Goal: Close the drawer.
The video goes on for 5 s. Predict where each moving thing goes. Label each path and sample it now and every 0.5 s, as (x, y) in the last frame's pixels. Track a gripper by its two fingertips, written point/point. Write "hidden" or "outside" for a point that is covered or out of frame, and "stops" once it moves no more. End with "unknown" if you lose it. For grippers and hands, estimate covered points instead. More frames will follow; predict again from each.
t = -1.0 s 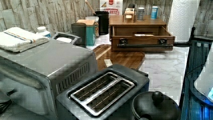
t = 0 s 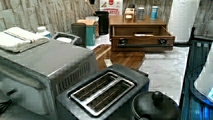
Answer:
wooden drawer with black handle: (141, 39) (141, 39) (141, 39) (141, 39) (141, 39) (141, 39) (141, 39) (140, 38) (138, 34) (137, 32) (137, 32)
black robot gripper: (93, 4)/(91, 4) (100, 18)/(99, 17) (108, 31)/(106, 30) (115, 45)/(114, 43) (123, 49)/(122, 47) (132, 50)/(131, 48) (140, 51)/(140, 49) (141, 50)/(141, 48) (139, 45)/(139, 43) (137, 38)/(137, 37) (137, 38)/(137, 37)

